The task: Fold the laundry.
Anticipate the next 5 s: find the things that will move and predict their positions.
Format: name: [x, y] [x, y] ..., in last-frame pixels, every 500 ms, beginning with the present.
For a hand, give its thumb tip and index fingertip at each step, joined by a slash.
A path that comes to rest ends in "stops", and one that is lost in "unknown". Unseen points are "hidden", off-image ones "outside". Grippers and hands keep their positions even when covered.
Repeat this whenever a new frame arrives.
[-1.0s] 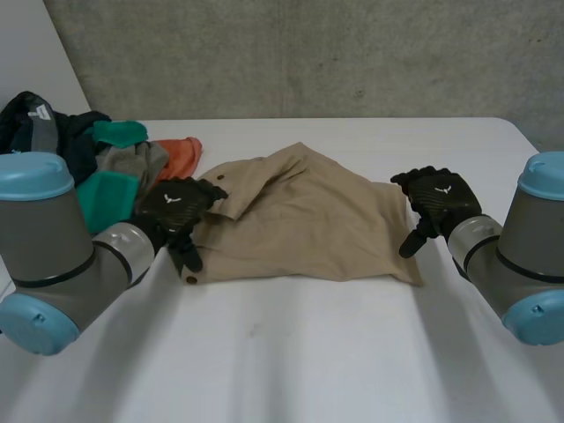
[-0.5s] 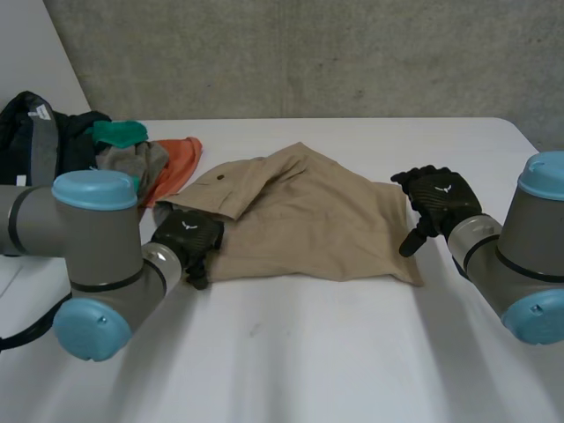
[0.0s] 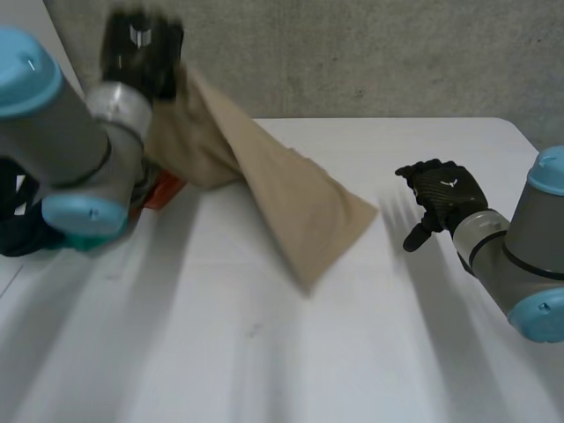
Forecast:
tan shorts: [253, 172] [326, 256] [329, 263] [331, 271] [329, 261] [334, 234] [292, 146] [314, 148] [321, 197] [321, 197] [320, 189]
left robot hand: [171, 93]/[179, 57] [372, 200]/[421, 108] [294, 226]/[339, 153] [217, 252]/[256, 198] [216, 255]/[251, 196] [228, 198]/[240, 173] [187, 27]/[183, 9] [207, 42]/[199, 8] [225, 164]/[235, 97] [249, 273]/[272, 236] [231, 211]/[246, 184]
right robot hand: [408, 247]/[397, 173] [471, 206]/[483, 131] [405, 287]/[400, 205] [339, 368]/[317, 279] [381, 268]/[369, 225] [428, 169]/[422, 147] [473, 62]/[470, 38] [435, 53]/[440, 13] [426, 159]/[423, 91] [433, 223]/[412, 186] [425, 182]/[414, 154]

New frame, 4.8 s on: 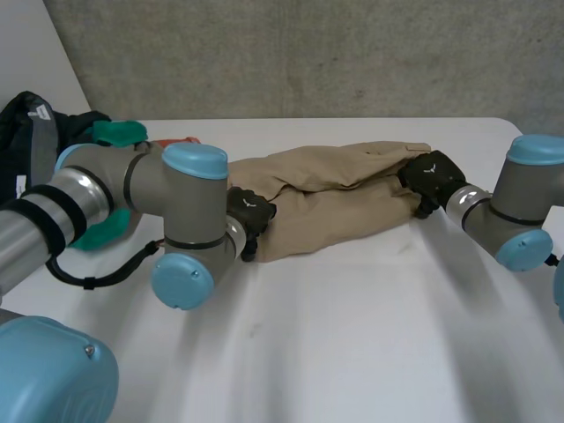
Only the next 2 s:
tan shorts: [321, 197] [319, 178] [315, 114] [310, 97] [307, 189]
left robot hand: [248, 257]/[265, 229] [205, 142]/[217, 116] [180, 73]/[188, 48] outside [198, 216]/[208, 198]
right robot hand: [419, 214]/[405, 184] [436, 133]/[427, 108] [446, 85]/[441, 62] outside [409, 214]/[399, 192]

